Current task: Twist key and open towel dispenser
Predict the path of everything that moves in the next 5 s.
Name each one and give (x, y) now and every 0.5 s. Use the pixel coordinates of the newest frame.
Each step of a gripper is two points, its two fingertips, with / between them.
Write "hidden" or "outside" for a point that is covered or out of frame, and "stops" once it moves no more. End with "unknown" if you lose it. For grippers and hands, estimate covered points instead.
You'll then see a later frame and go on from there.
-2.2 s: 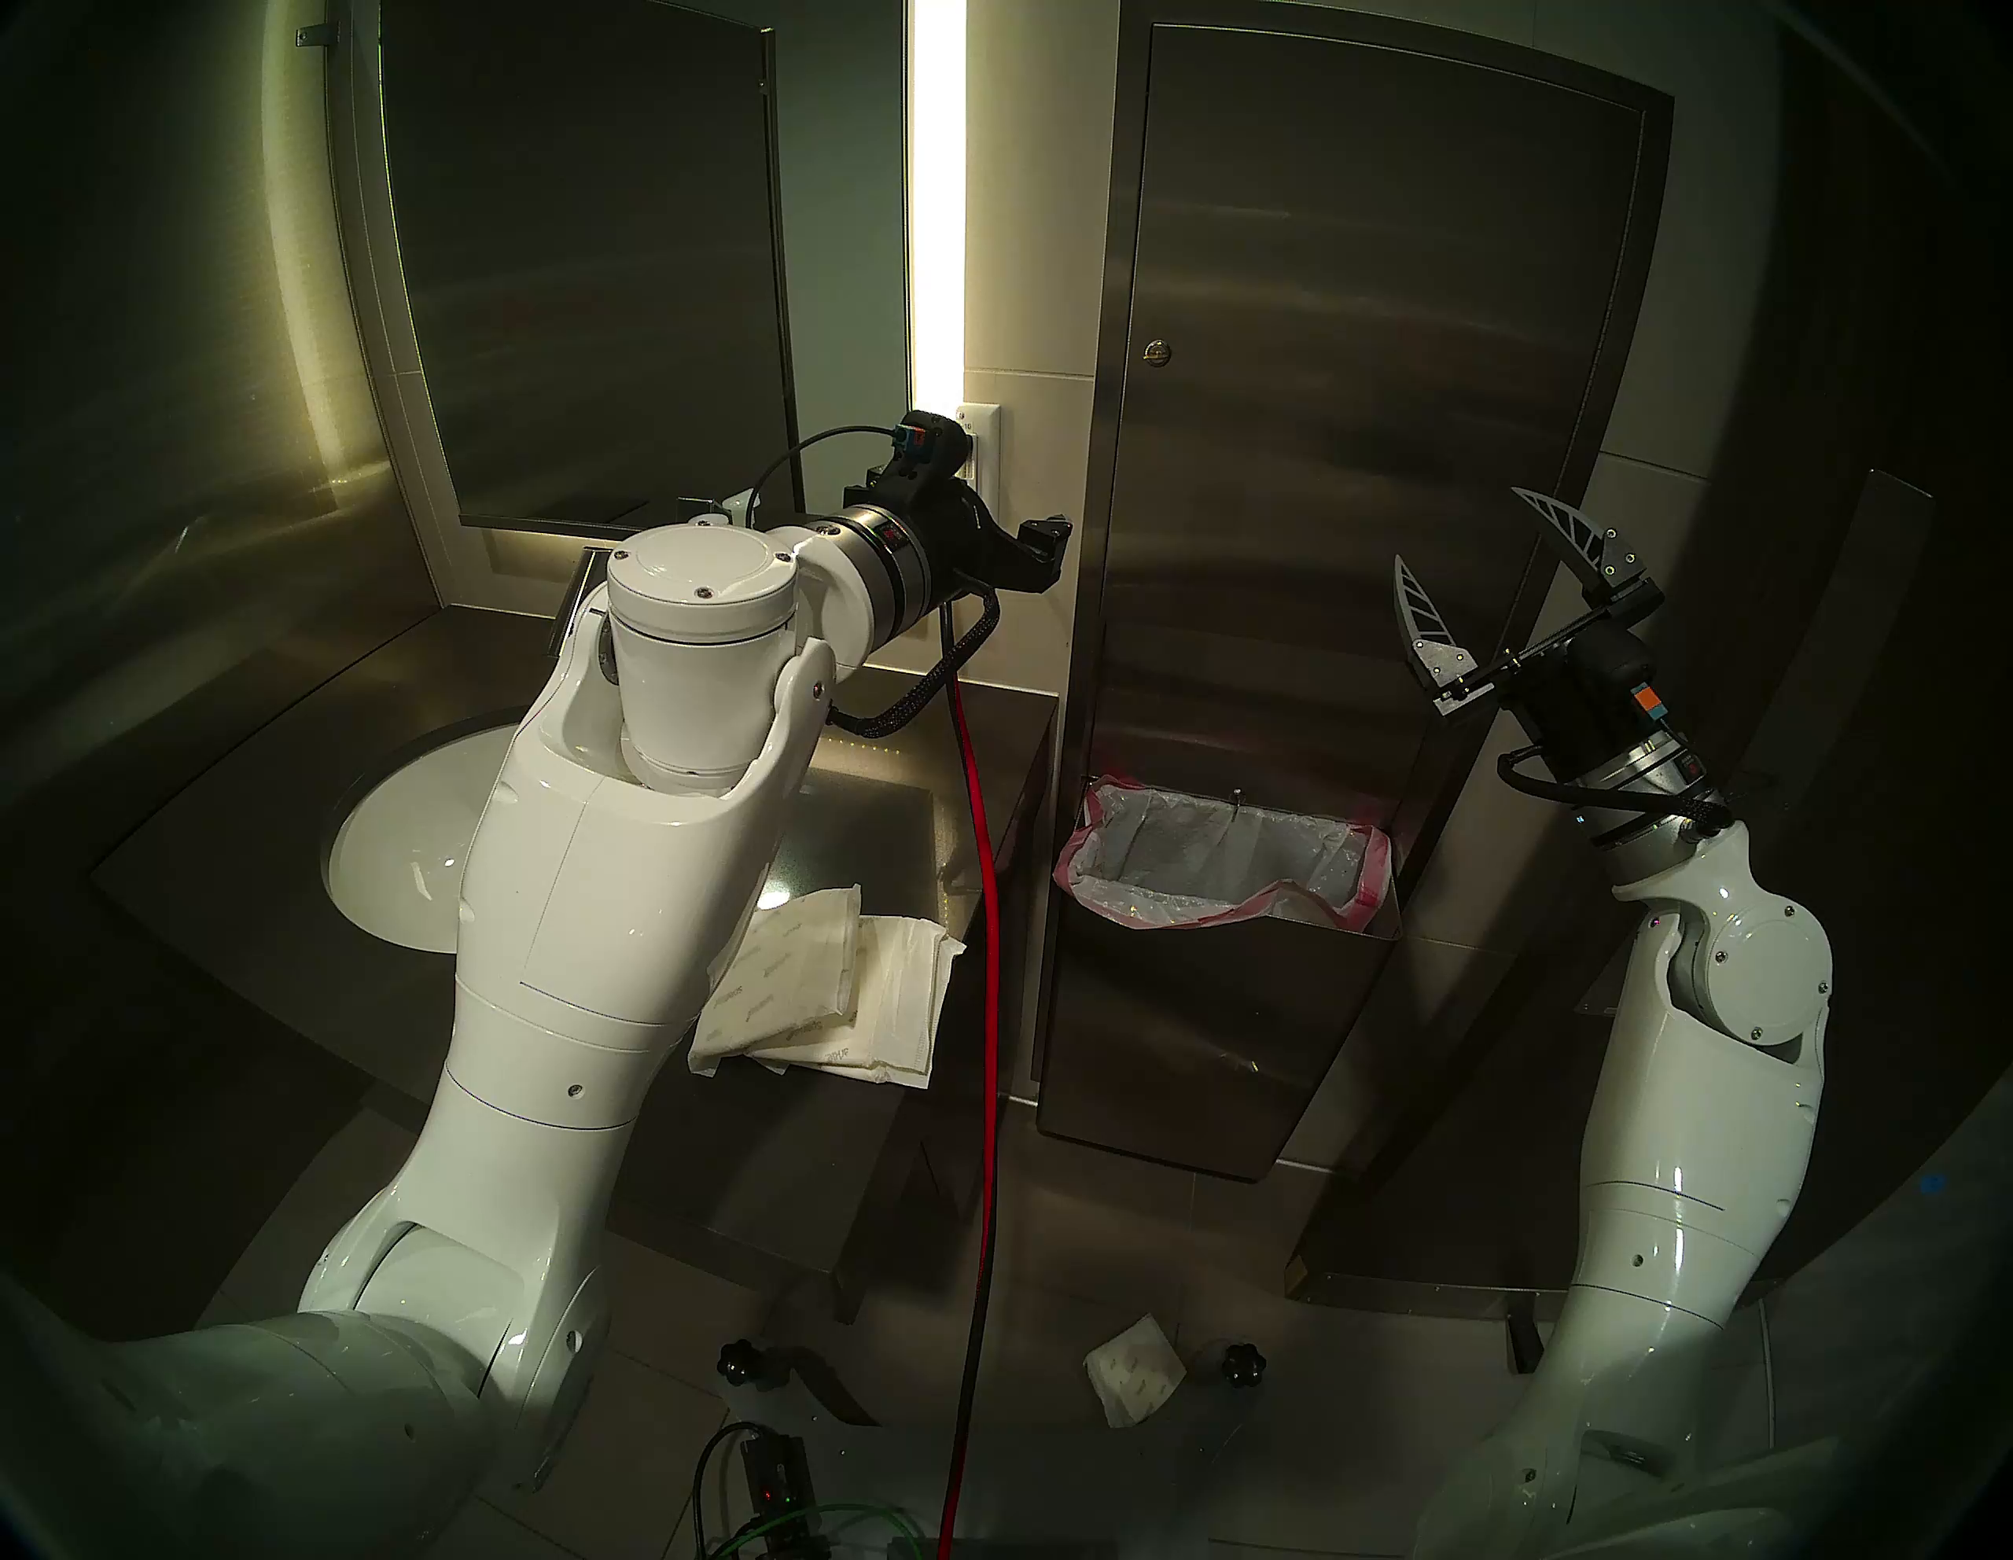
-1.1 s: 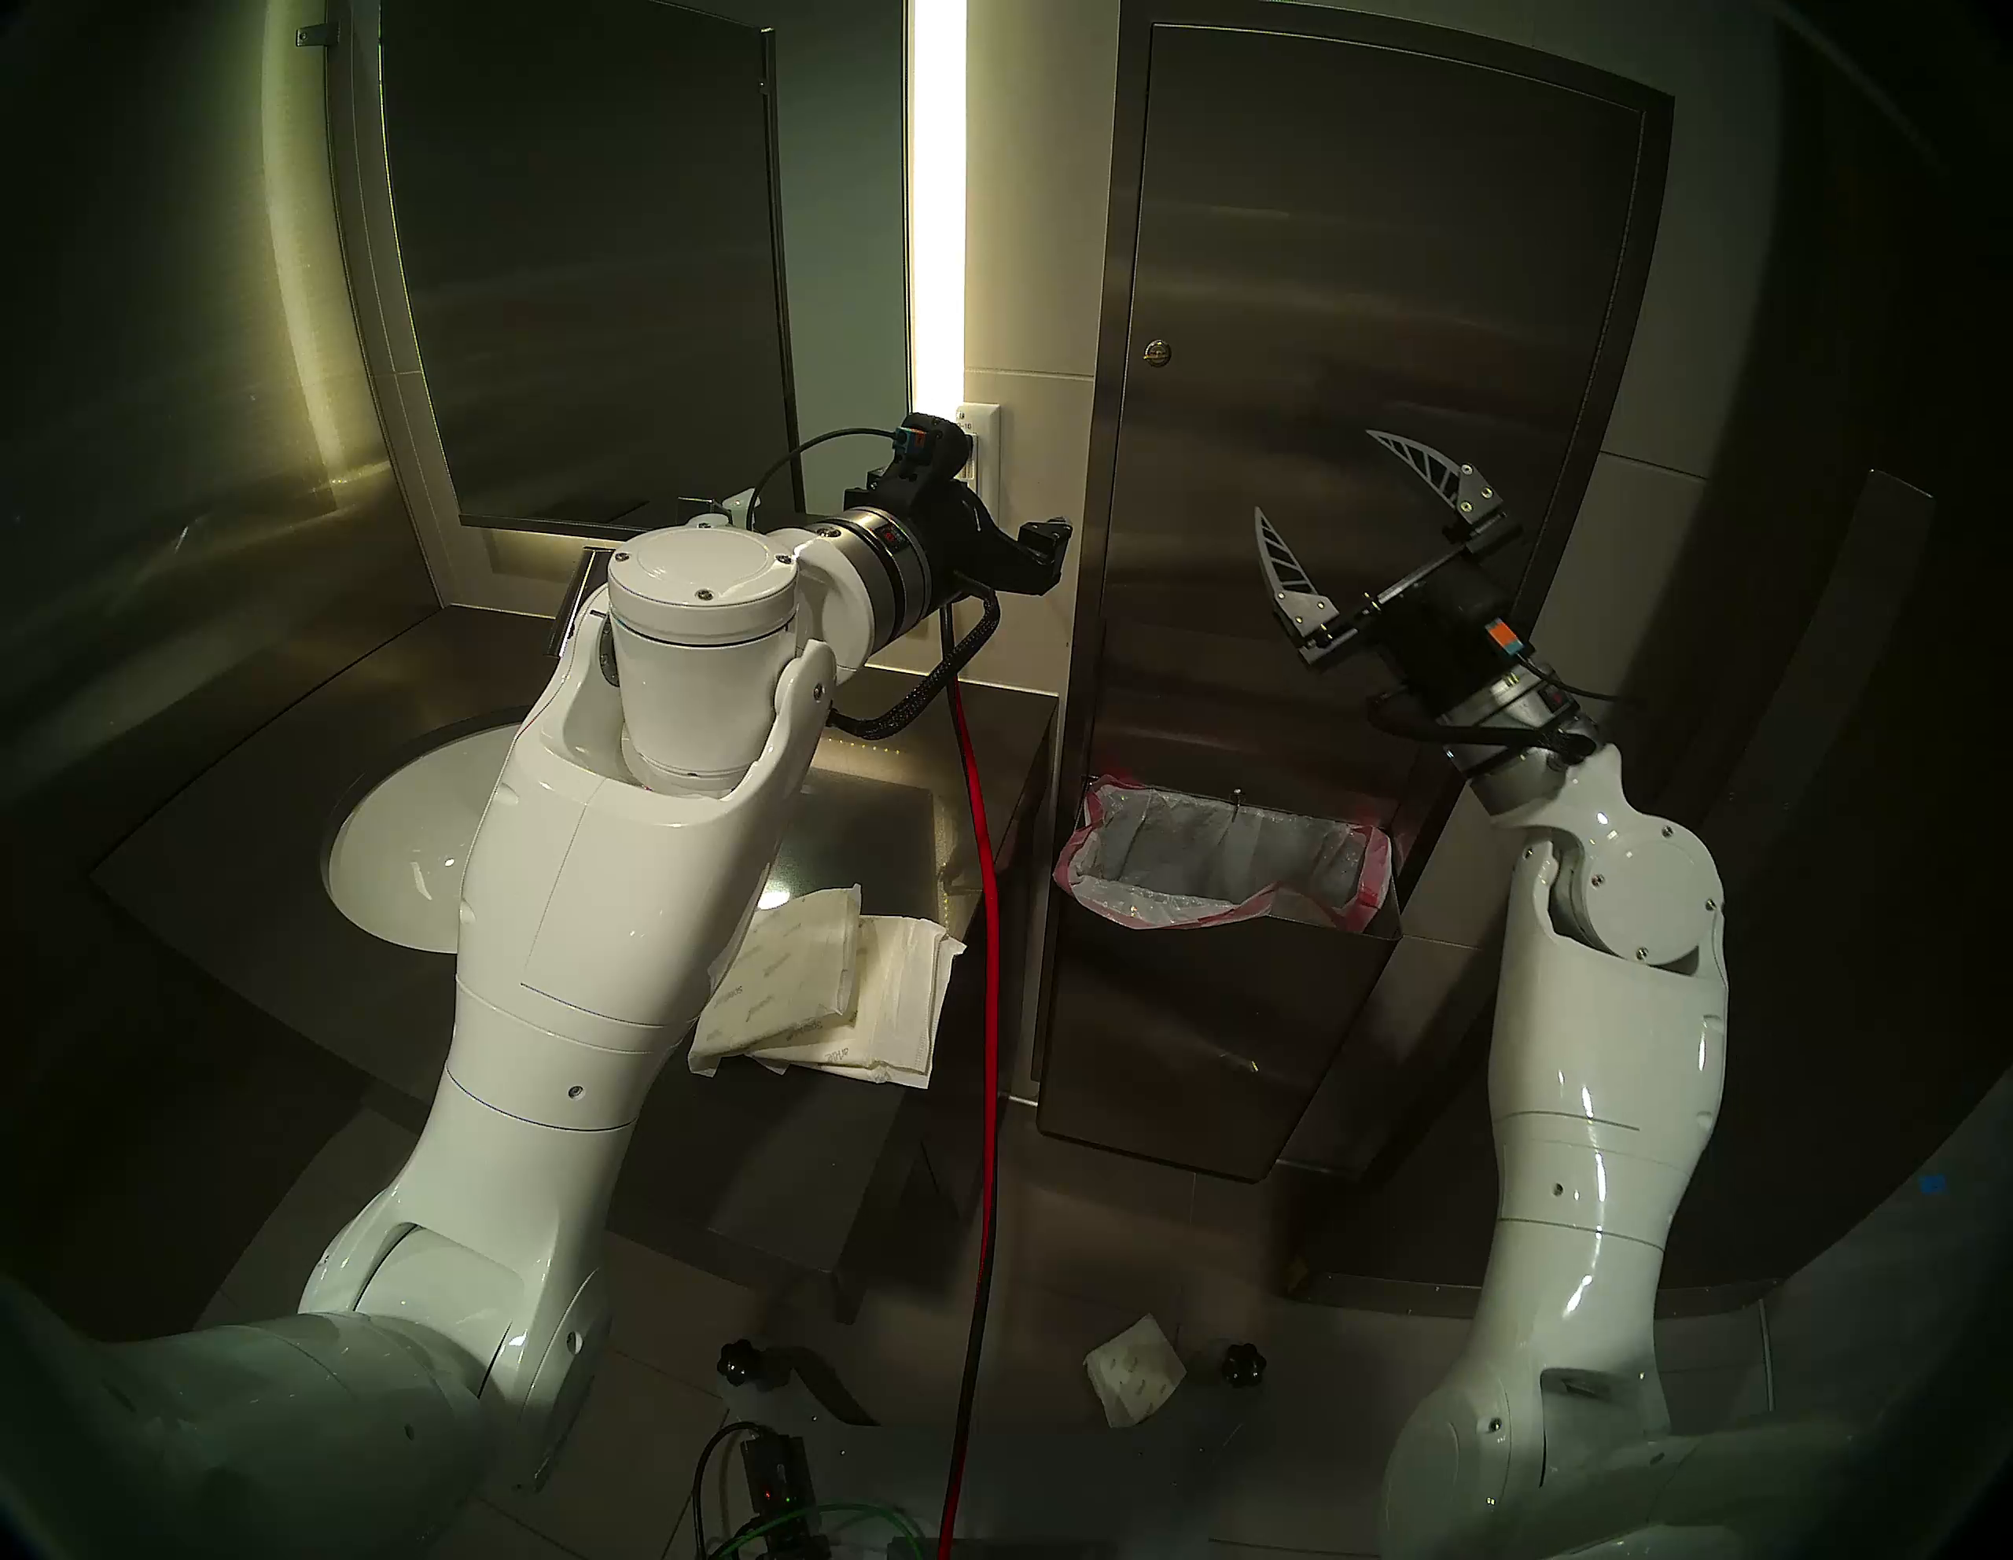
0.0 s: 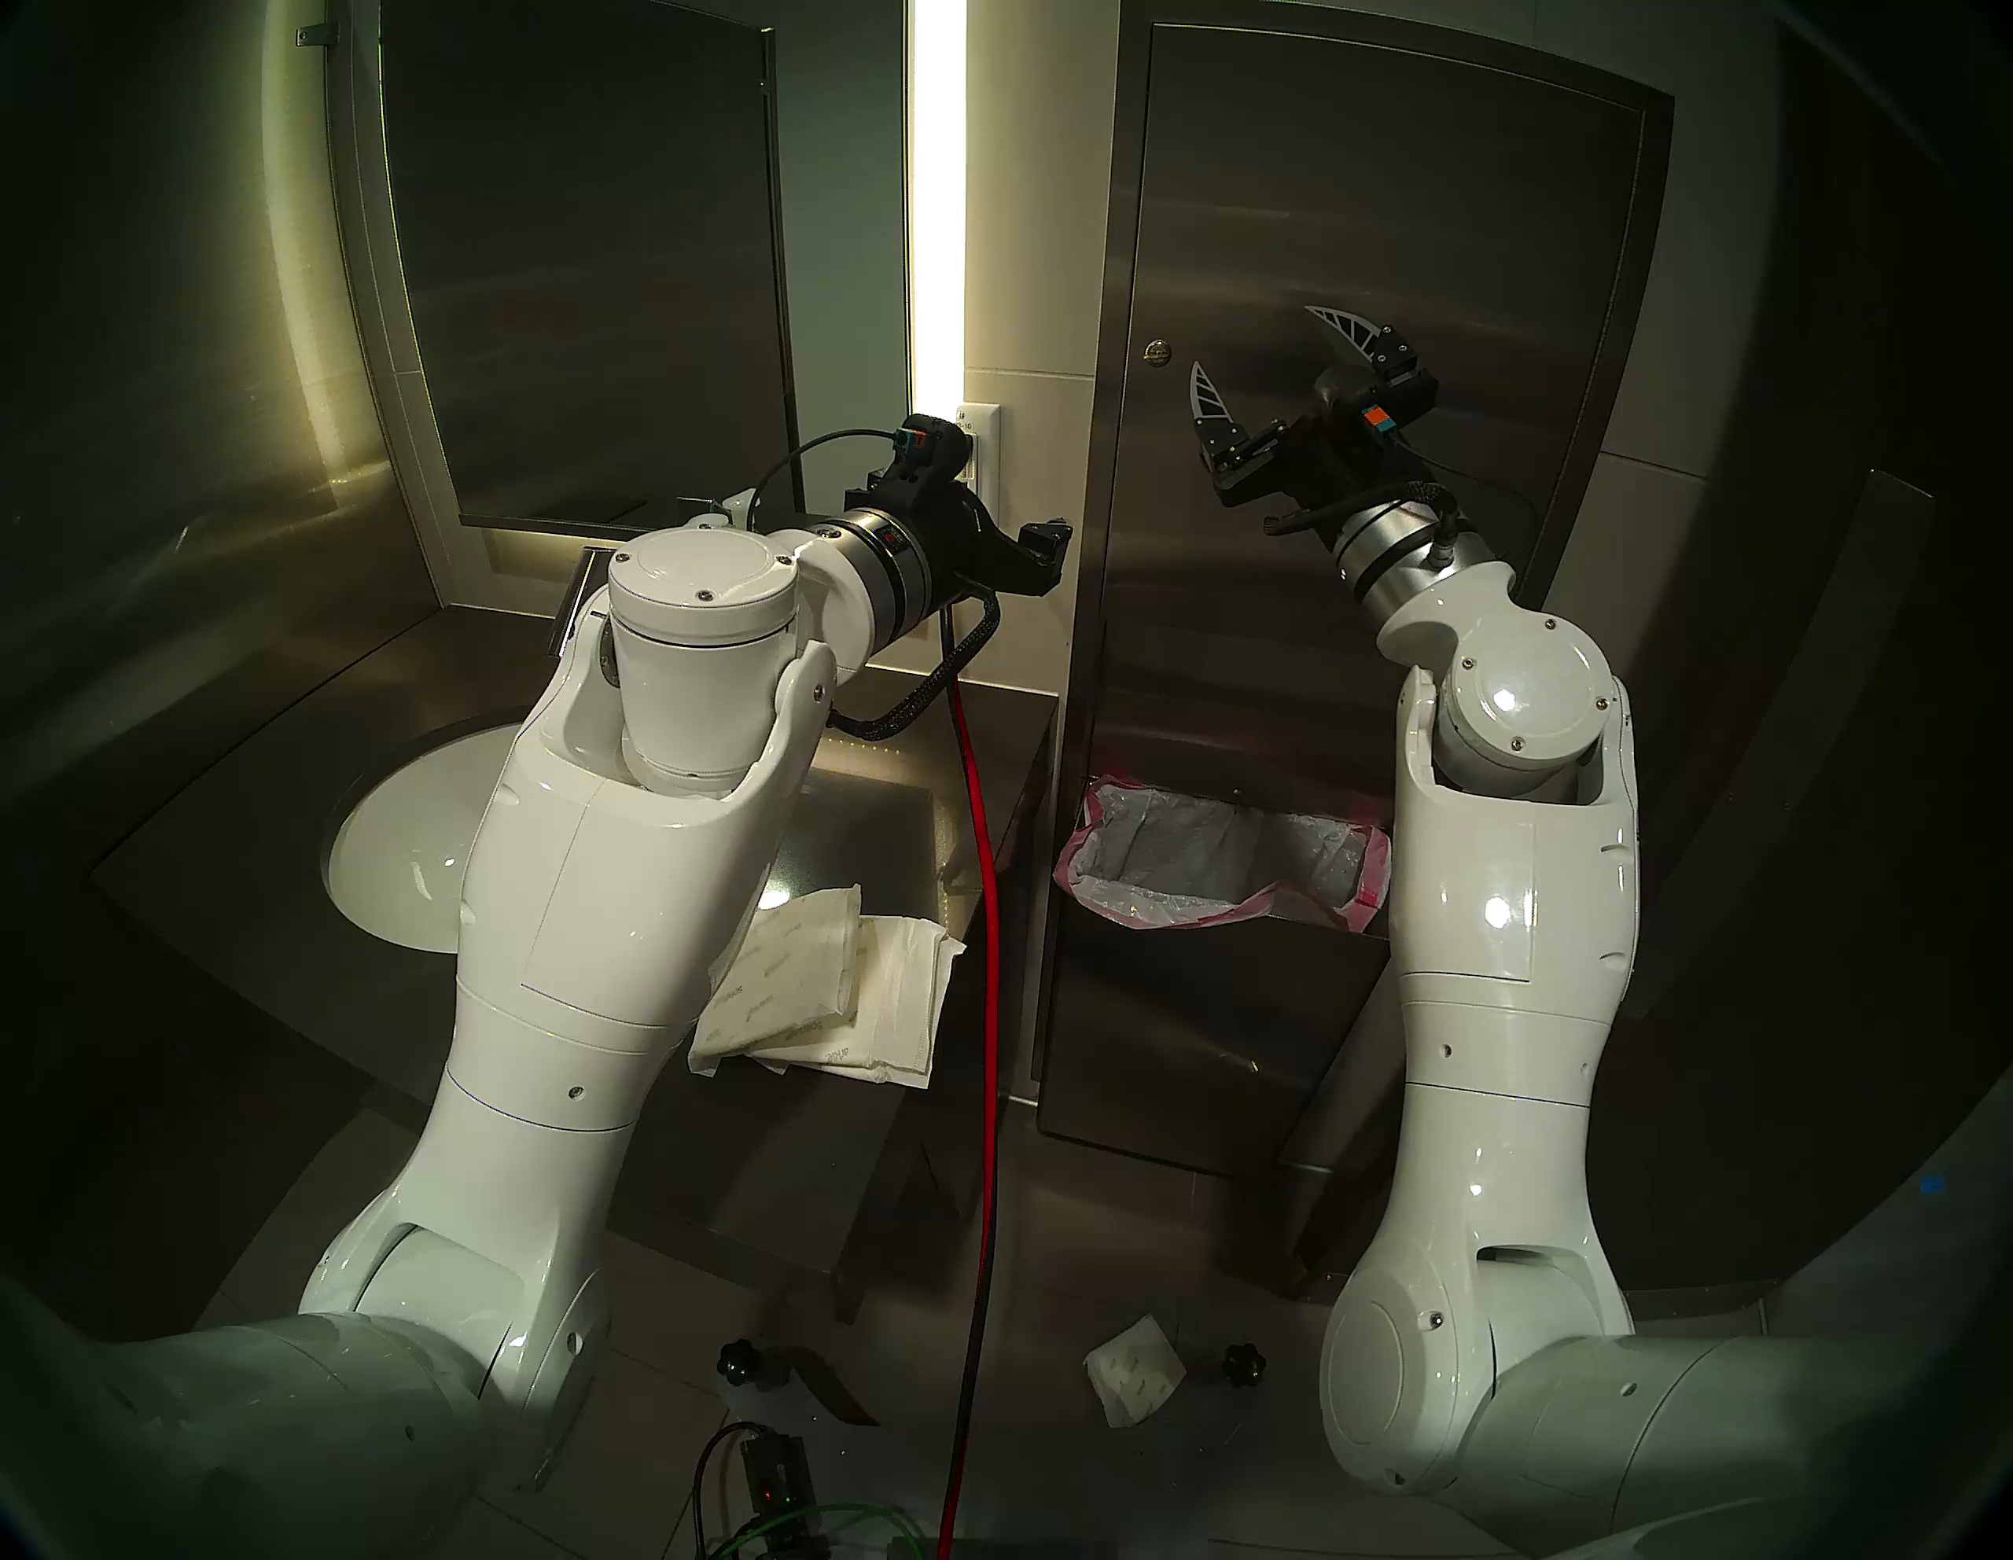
robot's right gripper: (1337, 346)/(1228, 400) (1243, 366)/(1150, 440) (1169, 361)/(1107, 461) (1212, 376)/(1154, 470) (1219, 357)/(1153, 442) (1235, 382)/(1167, 452) (1215, 365)/(1152, 437) (1207, 317)/(1142, 393) (1204, 323)/(1138, 397) (1206, 355)/(1143, 428) (1184, 360)/(1141, 411)

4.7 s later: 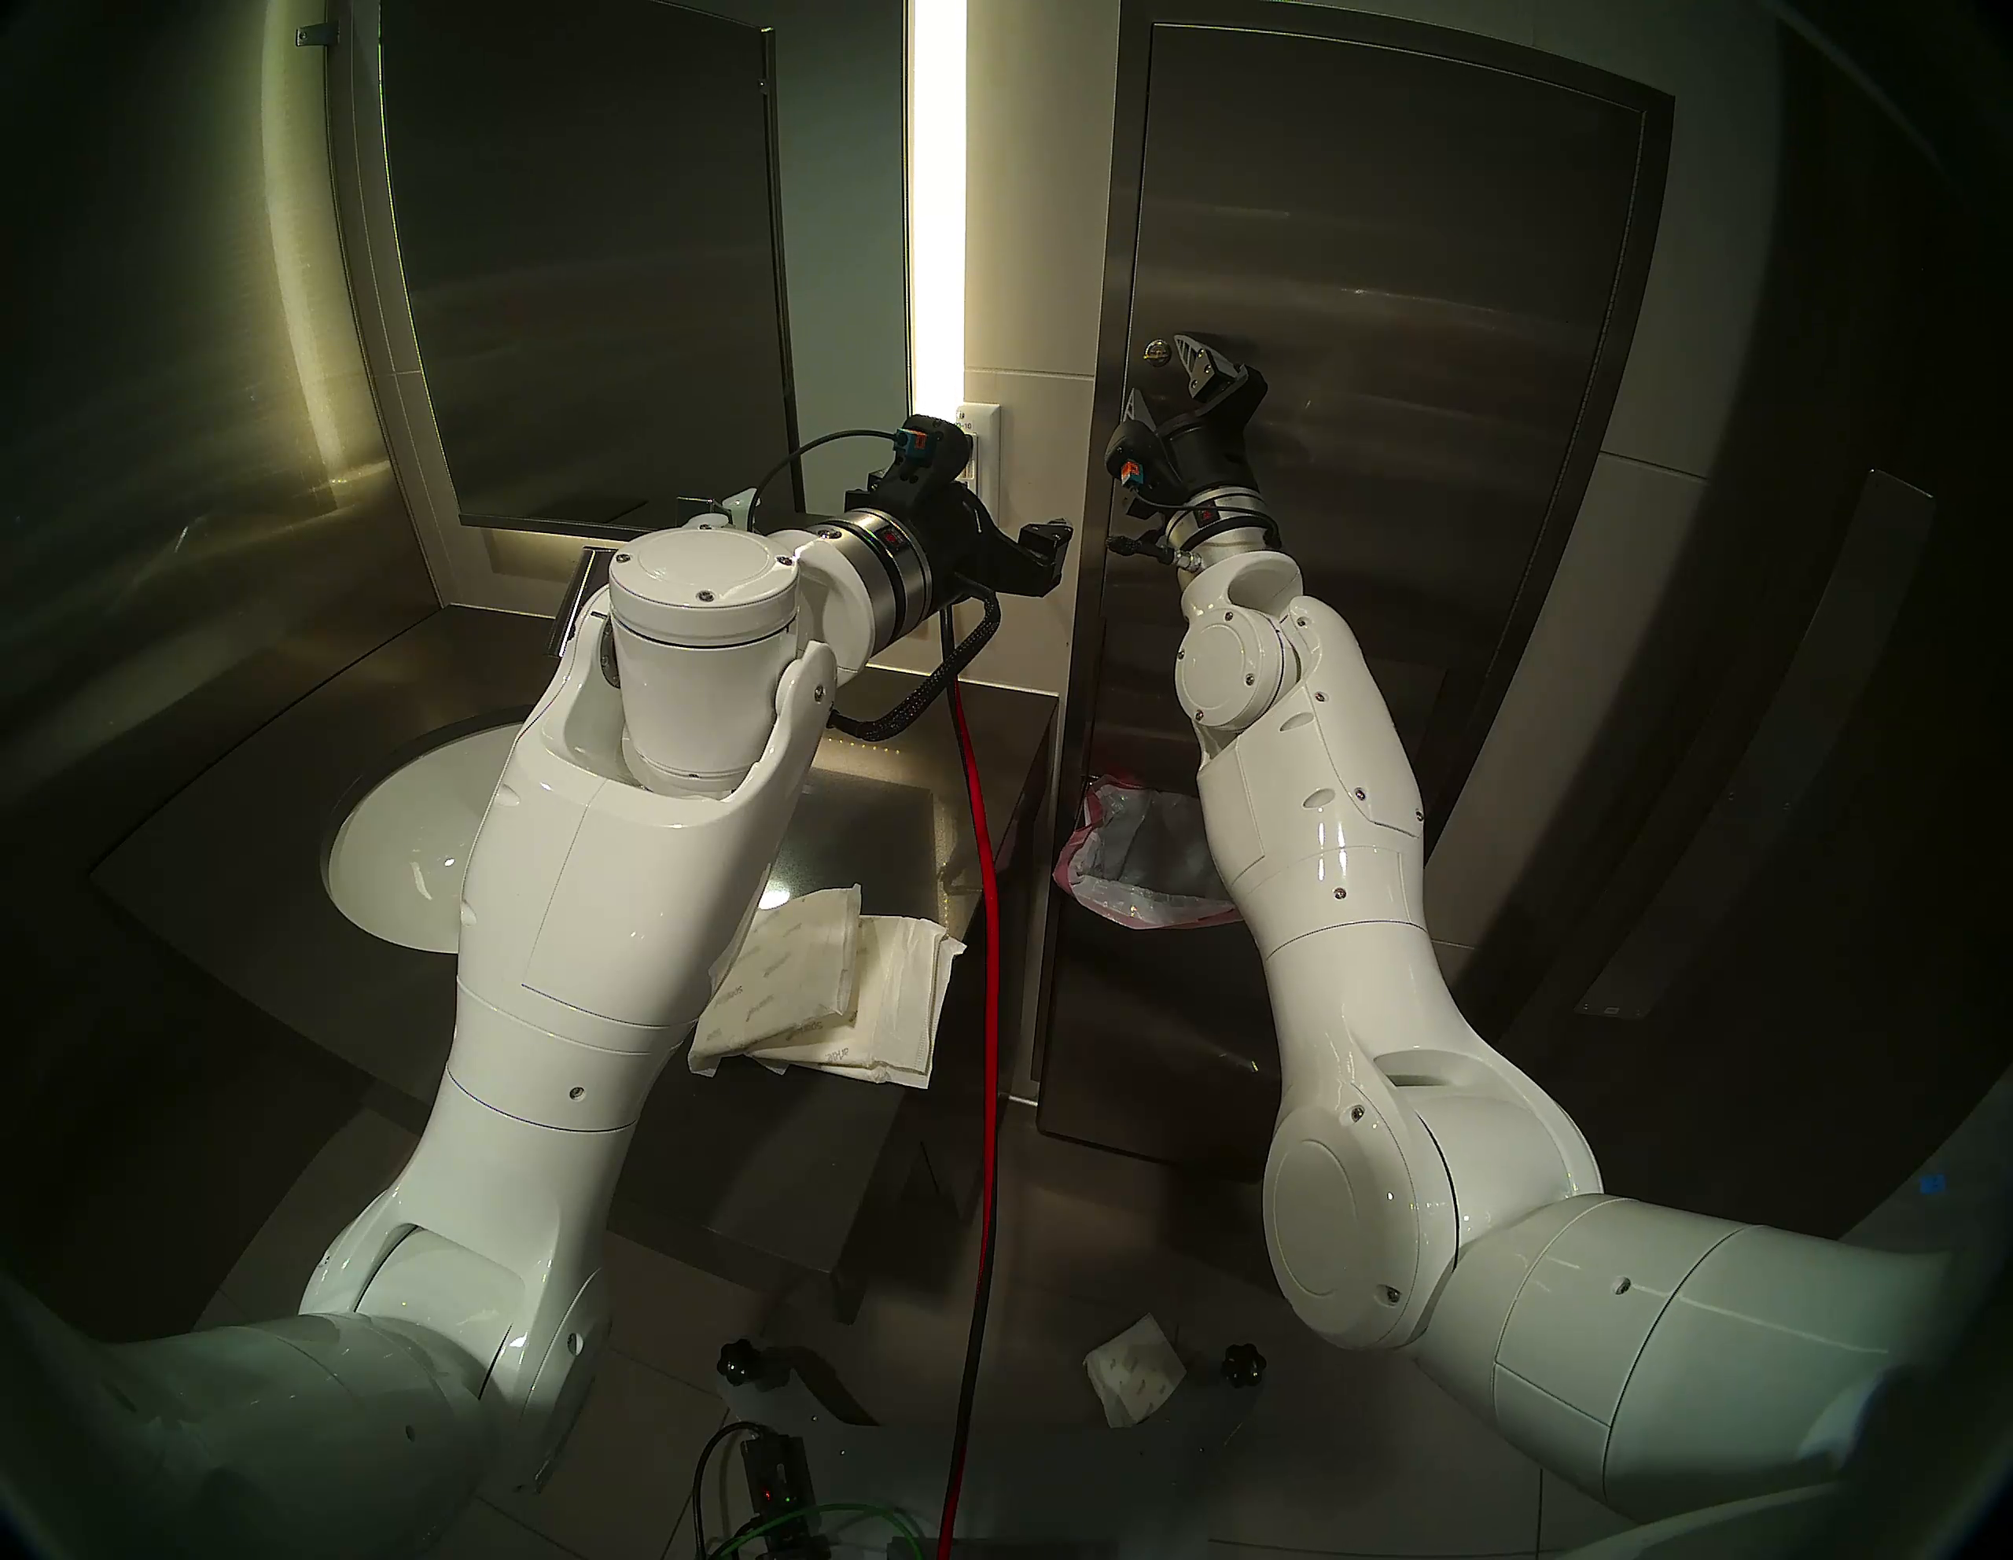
robot's right gripper: (1202, 357)/(1142, 426) (1181, 357)/(1139, 408) (1175, 369)/(1157, 390) (1175, 369)/(1156, 390) (1169, 375)/(1167, 377) (1172, 375)/(1170, 376) (1183, 377)/(1180, 377) (1185, 378)/(1182, 378) (1190, 393)/(1188, 393) (1414, 476)/(1411, 476) (1407, 450)/(1295, 498)

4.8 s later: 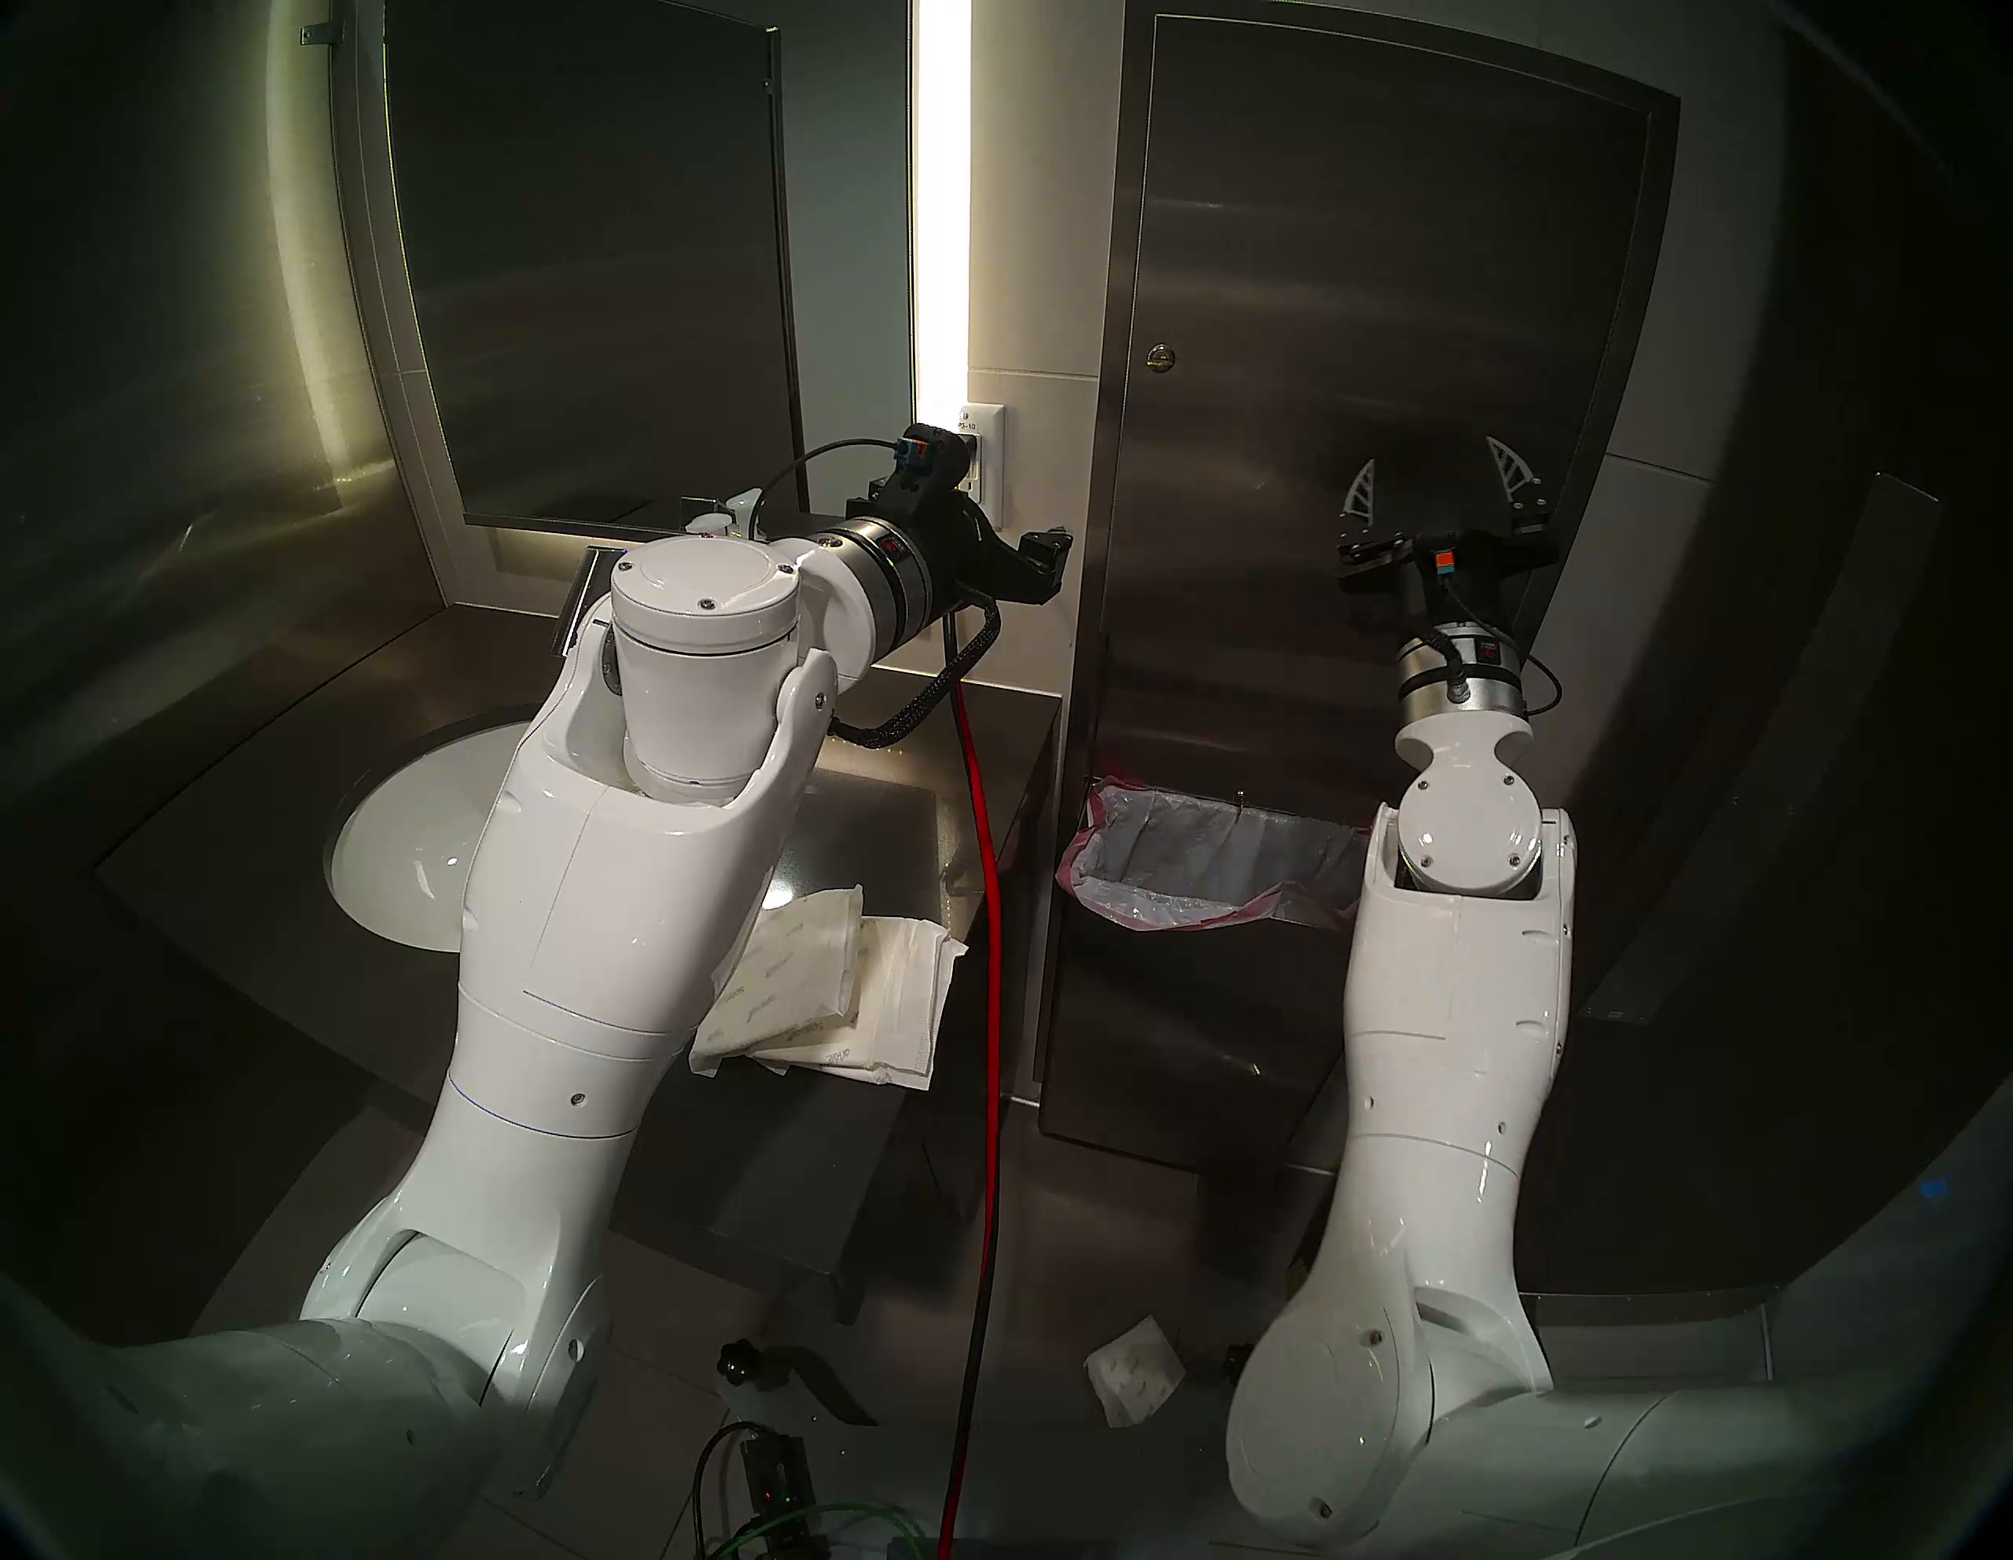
robot's right gripper: (1493, 479)/(1379, 501) (1246, 443)/(1159, 528) (1170, 444)/(1116, 543) (1183, 381)/(1121, 475) (1213, 357)/(1141, 449) (1226, 382)/(1160, 468) (1214, 325)/(1145, 414) (1213, 360)/(1197, 380) (1211, 366)/(1198, 382) (1206, 355)/(1182, 385) (1200, 363)/(1174, 397)

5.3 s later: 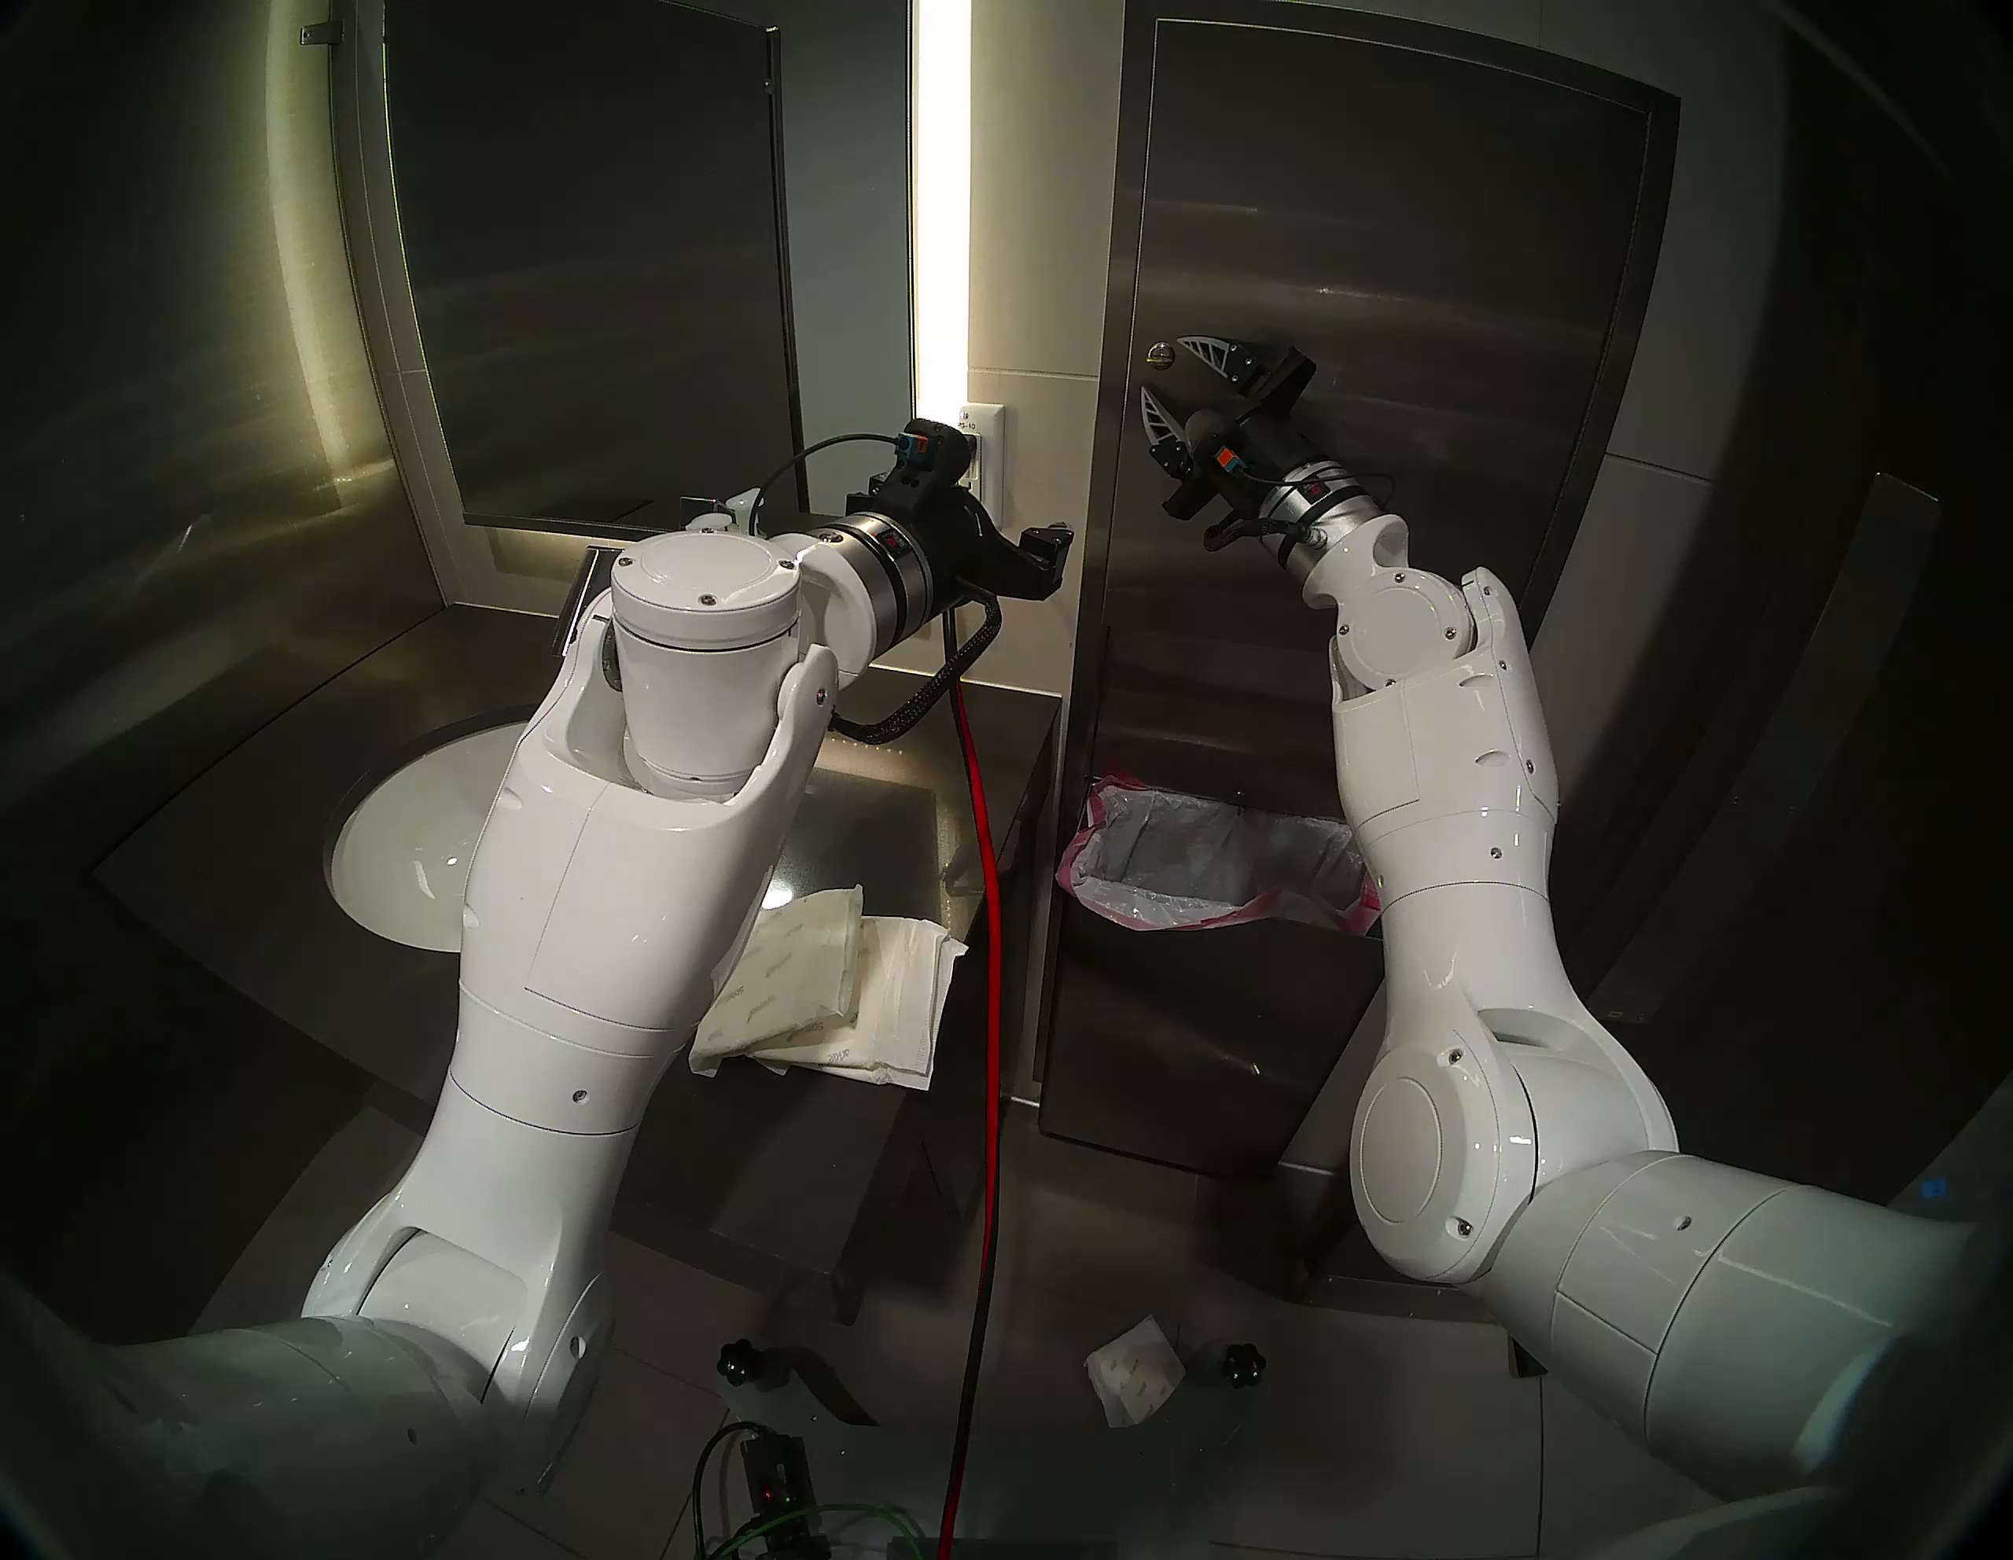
robot's right gripper: (1207, 373)/(1181, 406) (1209, 367)/(1189, 392) (1189, 349)/(1164, 381) (1198, 358)/(1178, 383) (1200, 369)/(1180, 394) (1192, 378)/(1191, 380) (1190, 386)/(1187, 388) (1186, 387)/(1183, 387) (1191, 397)/(1189, 397) (1212, 416)/(1209, 416) (1352, 455)/(1349, 455)

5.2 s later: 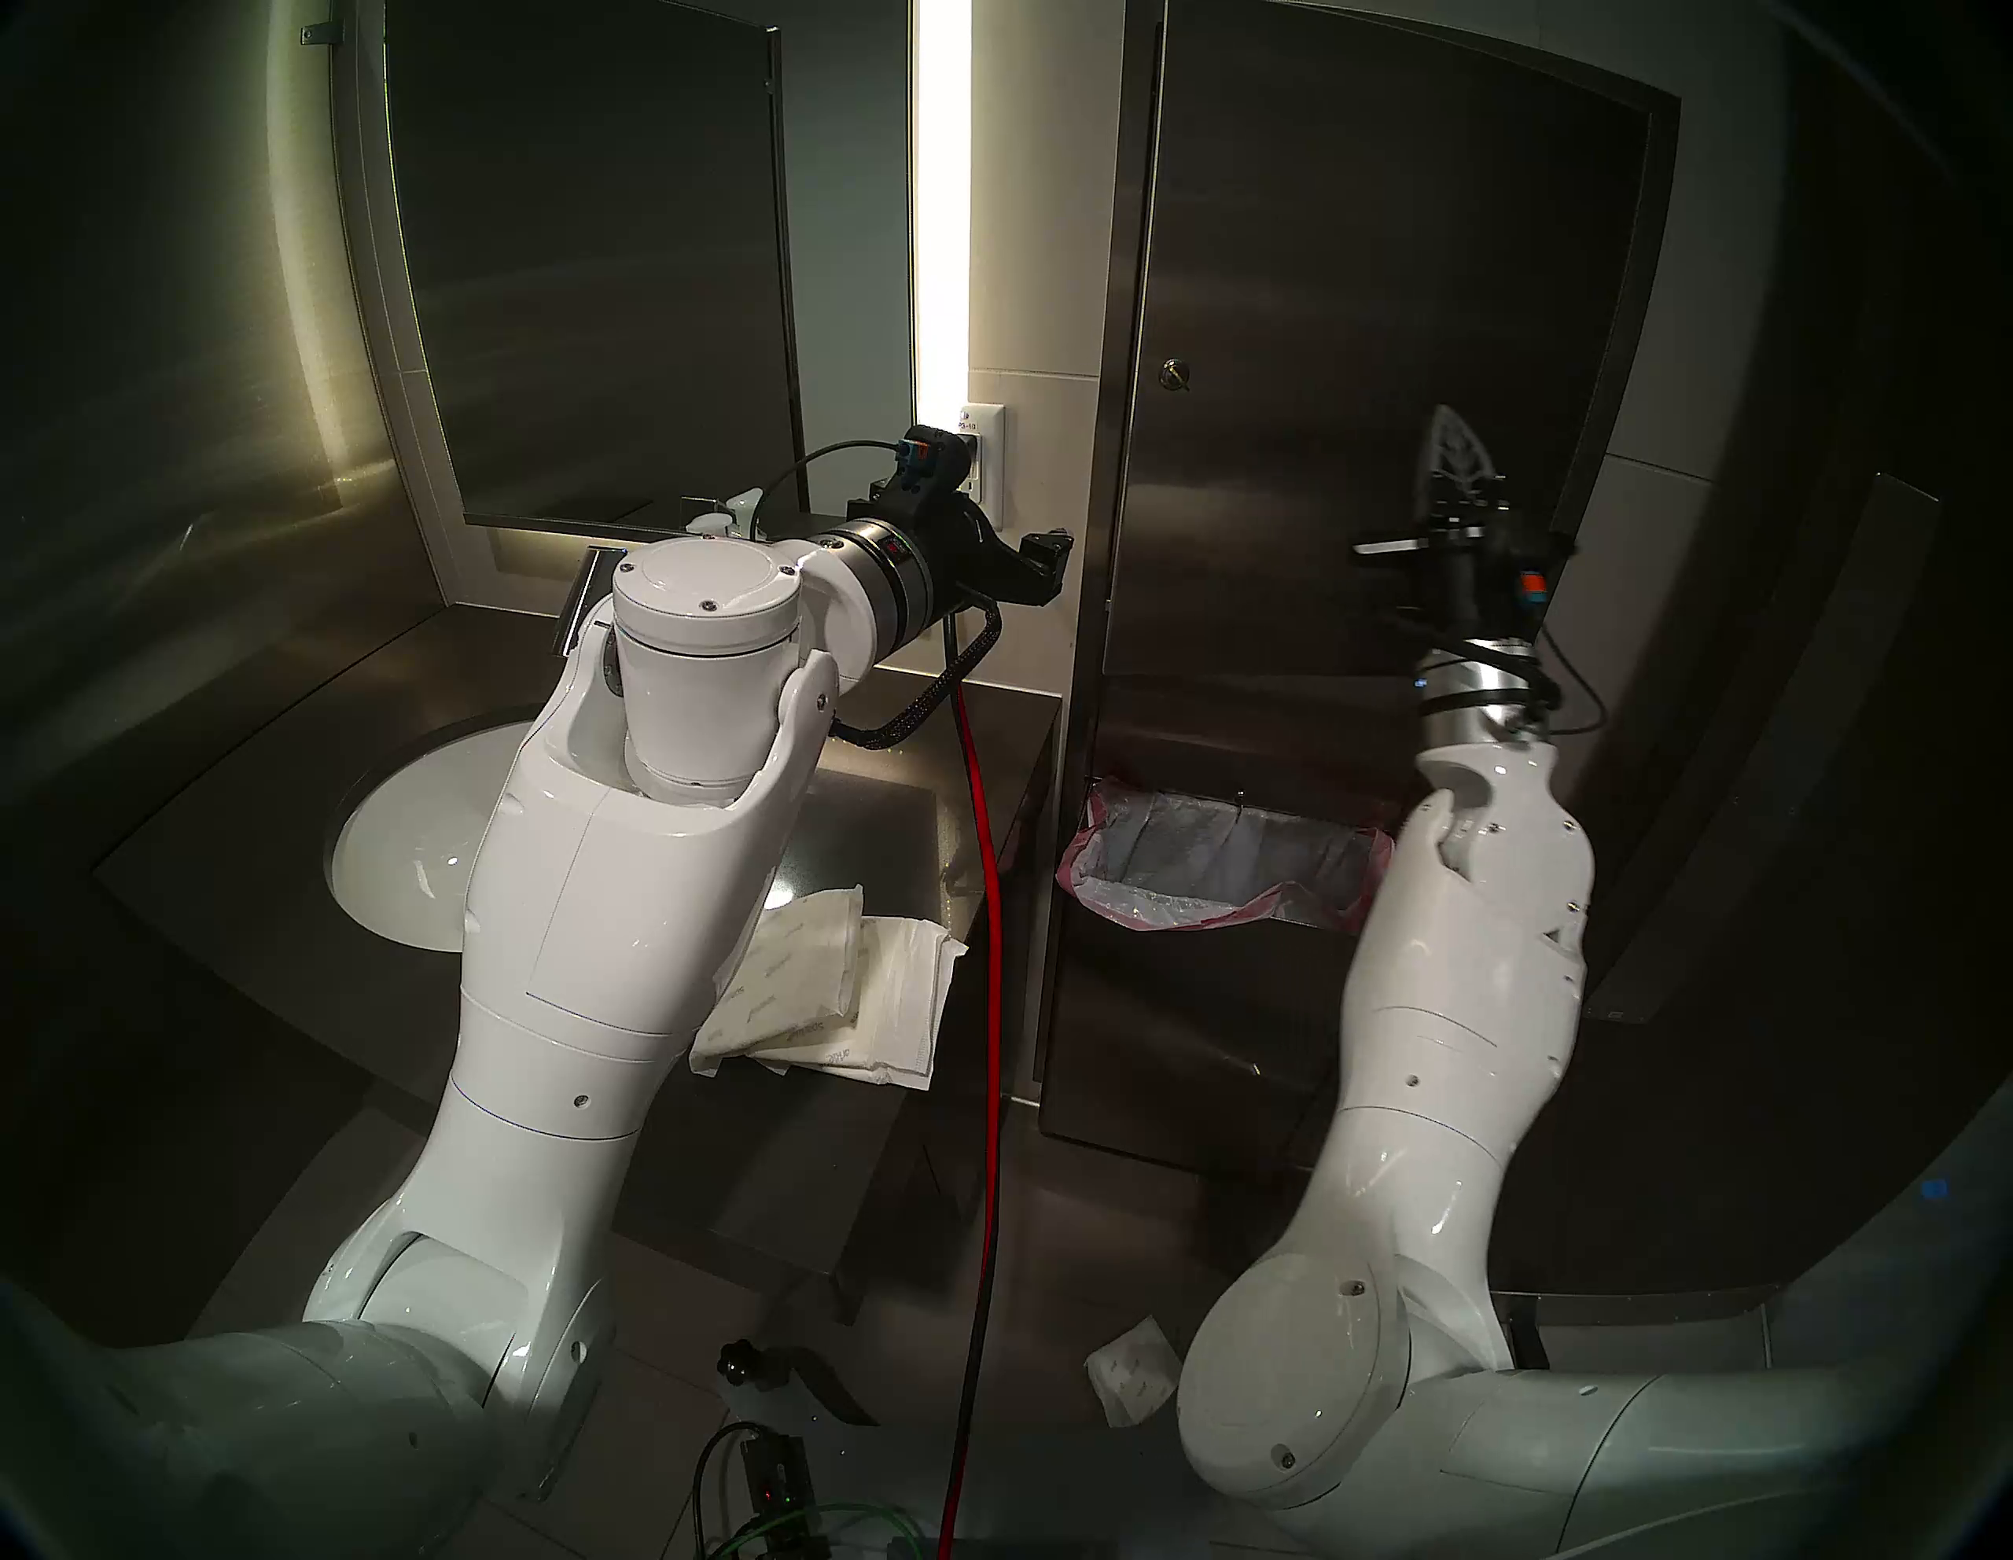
robot's left gripper: (943, 502)/(1040, 538) (943, 502)/(1040, 538) (937, 498)/(1035, 535) (919, 454)/(974, 481) (976, 460)/(980, 462) (977, 445)/(980, 448) (977, 440)/(981, 443) (971, 457)/(974, 459) (1000, 454)/(1003, 456) (1054, 390)/(1057, 392) (1134, 332)/(1137, 334)
robot's right gripper: (1457, 461)/(1454, 461) (1676, 435)/(1550, 438) (1683, 426)/(1558, 450) (1674, 470)/(1566, 503) (1682, 521)/(1583, 543) (1681, 546)/(1583, 561) stops

